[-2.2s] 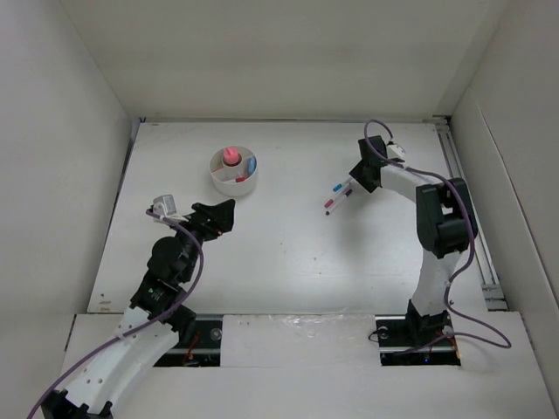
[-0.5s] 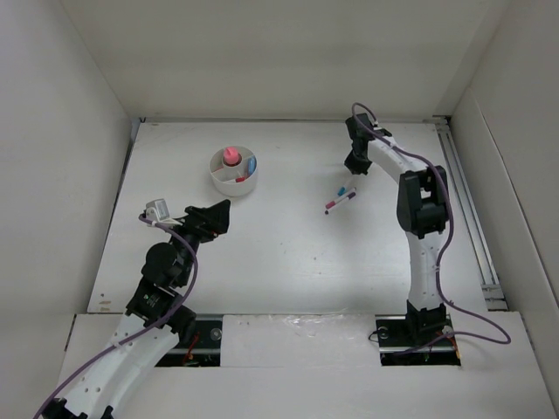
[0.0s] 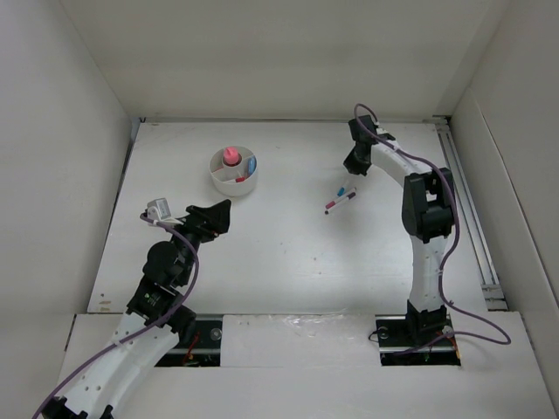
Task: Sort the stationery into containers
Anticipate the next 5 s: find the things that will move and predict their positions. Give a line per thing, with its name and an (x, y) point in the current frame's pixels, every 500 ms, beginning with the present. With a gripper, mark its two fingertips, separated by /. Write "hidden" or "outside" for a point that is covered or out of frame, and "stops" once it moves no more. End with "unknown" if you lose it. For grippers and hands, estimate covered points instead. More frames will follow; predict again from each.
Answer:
blue-capped marker: (347, 184) (347, 182) (345, 184) (328, 169) (259, 147) hidden hidden hidden hidden (246, 174) (246, 174)
left gripper: (230, 200)/(231, 203) (230, 200)/(231, 203) (227, 201)/(229, 203) (225, 201)/(228, 203) (211, 201)/(213, 203) (209, 200)/(211, 203) (210, 200)/(212, 203) (211, 201)/(213, 203) (213, 201)/(216, 203) (216, 201)/(218, 203) (225, 202)/(227, 204)
right gripper: (350, 171)/(356, 175) (351, 165)/(357, 169) (347, 177)/(353, 181) (328, 159)/(334, 164) (259, 141)/(265, 145) (240, 157)/(245, 160) (237, 172)/(242, 175) (237, 178)/(242, 181) (234, 173)/(246, 178) (260, 168)/(270, 176) (347, 190)/(355, 200)

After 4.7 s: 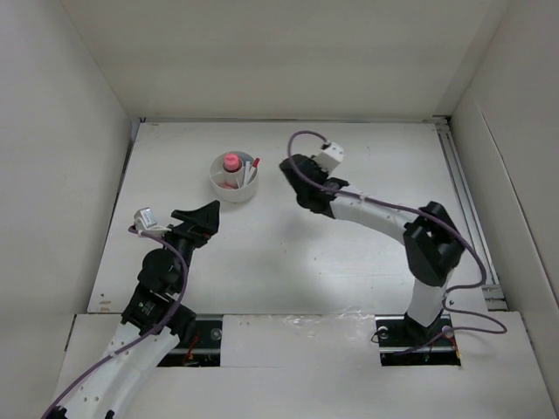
purple-capped marker: hidden (341, 203) (341, 203) (337, 206) (329, 214) (320, 222) (318, 224) (300, 204) (267, 168) (248, 148) (246, 149)
pink-capped marker: hidden (340, 198) (340, 198) (340, 198) hidden hidden hidden hidden hidden (330, 192) (330, 192)
left gripper: (218, 201)/(219, 203) (225, 202)/(227, 204) (225, 202)/(227, 204) (226, 202)/(228, 204) stops
right gripper: (280, 166)/(287, 175) (347, 193)/(357, 204) (339, 195)/(351, 207) (333, 197)/(345, 208) (326, 204)/(337, 212) (318, 211)/(328, 217) (317, 212)/(325, 217) (300, 193)/(307, 197) (268, 159)/(274, 164) (252, 139)/(256, 148) (257, 137)/(260, 155)

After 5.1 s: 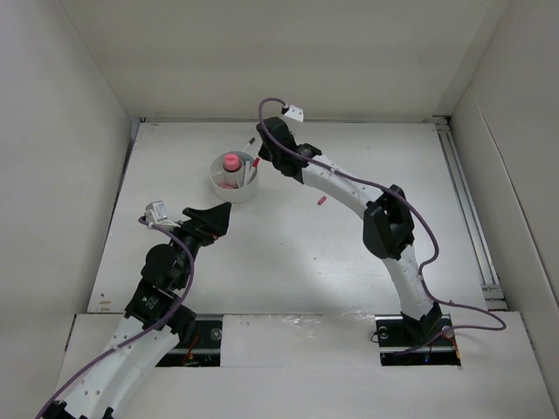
pink-capped marker: (330, 192) (330, 192) (330, 192) (331, 193) (330, 194) (327, 196) (291, 180) (249, 158) hidden hidden hidden
left gripper: (230, 203)/(231, 205) (240, 204)/(241, 207) (251, 208)/(252, 211) (251, 209)/(253, 212) (248, 209)/(250, 212) (243, 208)/(245, 211) (238, 207)/(241, 210) (230, 205)/(232, 208) stops
right gripper: (258, 137)/(260, 156) (290, 146)/(301, 156) (321, 170)/(336, 180) (328, 180)/(341, 189) (330, 185)/(338, 190) (327, 188)/(334, 192) (290, 174)/(296, 177) (246, 159)/(252, 162) (242, 171)/(248, 173) (243, 179)/(249, 182) (240, 177)/(251, 182)

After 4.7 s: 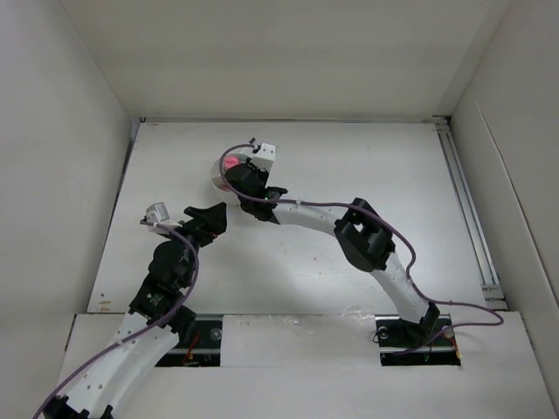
purple-capped marker: (245, 149) hidden (245, 149) (245, 149) (245, 149) (245, 149) hidden hidden hidden hidden (238, 95)
left gripper: (224, 203)/(226, 205) (229, 202)/(232, 204) (218, 186)/(222, 189) (231, 115)/(236, 118) (238, 129)/(257, 129) (239, 141)/(259, 145) (239, 150)/(255, 154) (243, 148)/(253, 151) (243, 134)/(250, 135) (237, 106)/(244, 106) (235, 99)/(242, 99)
right gripper: (245, 181)/(251, 183) (237, 175)/(252, 182) (289, 223)/(292, 228) (297, 214)/(301, 221) (309, 206)/(313, 211) stops

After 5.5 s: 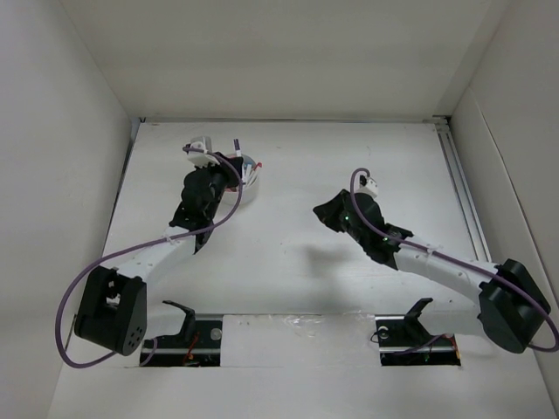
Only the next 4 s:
purple-capped marker: (239, 156) (245, 163) (245, 162) (247, 162) hidden (247, 171) stops
left gripper: (236, 159)/(243, 159) (241, 167)/(248, 167) (241, 166)/(248, 166) (244, 165)/(251, 165) (226, 156)/(271, 162) (222, 167)/(257, 168) (208, 184)/(237, 181) (190, 195)/(221, 195) (181, 201)/(213, 202)
right gripper: (314, 209)/(316, 213) (307, 210)/(310, 215) (304, 209)/(307, 213) (303, 209)/(307, 213) (302, 209)/(306, 214) (300, 209)/(306, 219) (301, 208)/(310, 220) (313, 202)/(320, 216) (320, 198)/(326, 212)

